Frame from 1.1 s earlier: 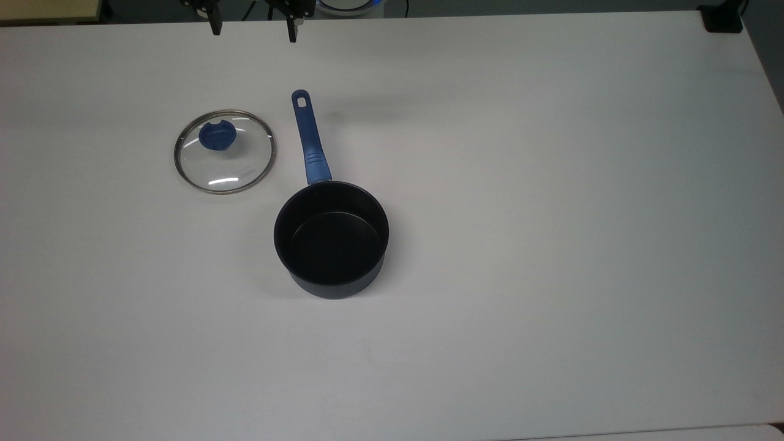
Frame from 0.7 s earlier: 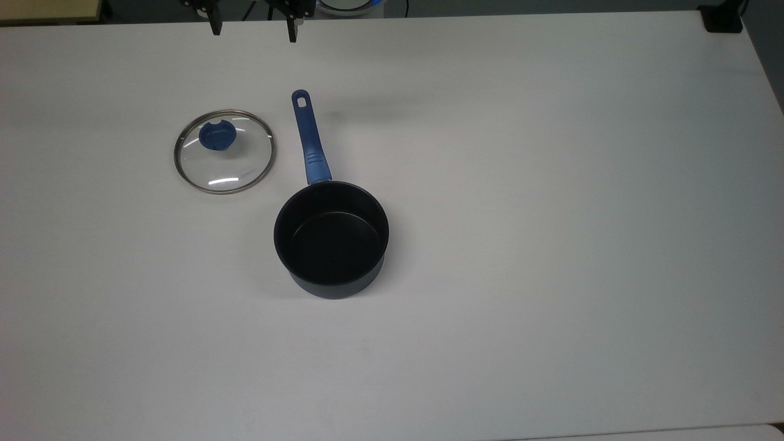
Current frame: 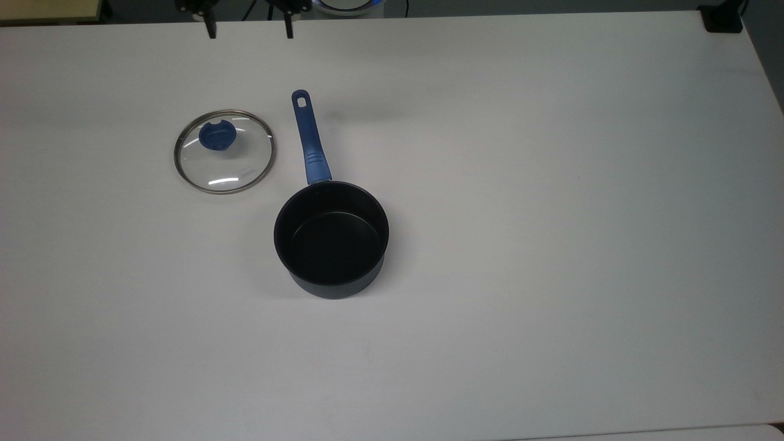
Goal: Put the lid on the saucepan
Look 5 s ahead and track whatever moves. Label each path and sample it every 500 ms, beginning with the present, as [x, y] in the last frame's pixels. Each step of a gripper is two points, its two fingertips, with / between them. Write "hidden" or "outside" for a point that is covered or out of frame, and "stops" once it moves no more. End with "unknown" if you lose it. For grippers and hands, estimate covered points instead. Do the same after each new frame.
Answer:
glass lid with blue knob: [224, 151] [224, 151] [224, 151] [224, 151] [226, 148] [217, 134] [218, 134] [284, 192] [327, 216] [337, 227] [343, 228]
gripper: [216, 37]/[285, 36] [141, 55]/[204, 50] [165, 115]/[221, 121] [193, 145]/[246, 149] [205, 150]/[240, 152] [184, 120]/[222, 124] [199, 116]/[240, 129] [259, 172]/[297, 191] [307, 196]/[342, 217] [318, 215]/[352, 236] [320, 214]/[357, 237]

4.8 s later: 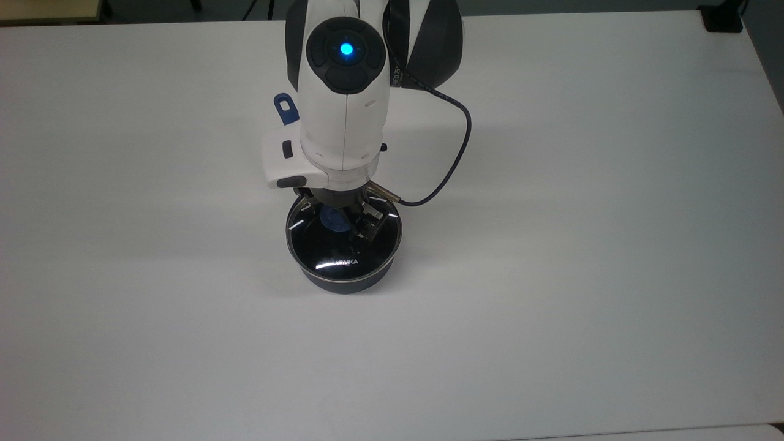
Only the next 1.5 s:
gripper: [322, 216]/[355, 237] [311, 205]/[361, 237] [267, 120]/[322, 152] [245, 10]/[307, 32]

